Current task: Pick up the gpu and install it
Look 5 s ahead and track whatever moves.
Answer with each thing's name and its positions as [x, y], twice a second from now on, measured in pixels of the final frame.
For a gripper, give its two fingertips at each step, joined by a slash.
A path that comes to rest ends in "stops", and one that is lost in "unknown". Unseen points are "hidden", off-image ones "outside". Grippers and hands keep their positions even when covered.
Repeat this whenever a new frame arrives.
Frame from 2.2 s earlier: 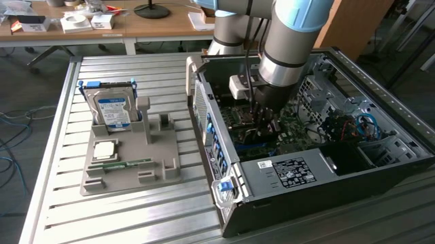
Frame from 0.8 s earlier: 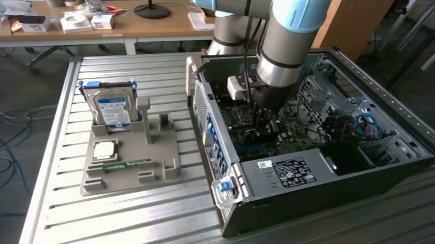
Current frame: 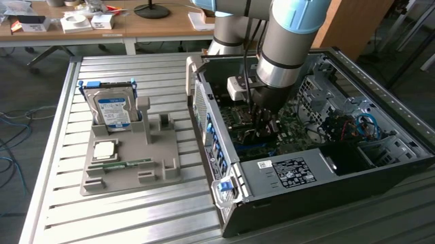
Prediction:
gripper: [254, 133]/[256, 138] [253, 133]/[256, 138] [253, 132]/[257, 139] [254, 130]/[257, 138] [255, 127]/[258, 134] [256, 123]/[260, 130] [257, 119]/[261, 127] [258, 116]/[262, 124] [259, 114]/[263, 122] [260, 111]/[264, 119] [261, 109]/[264, 117]

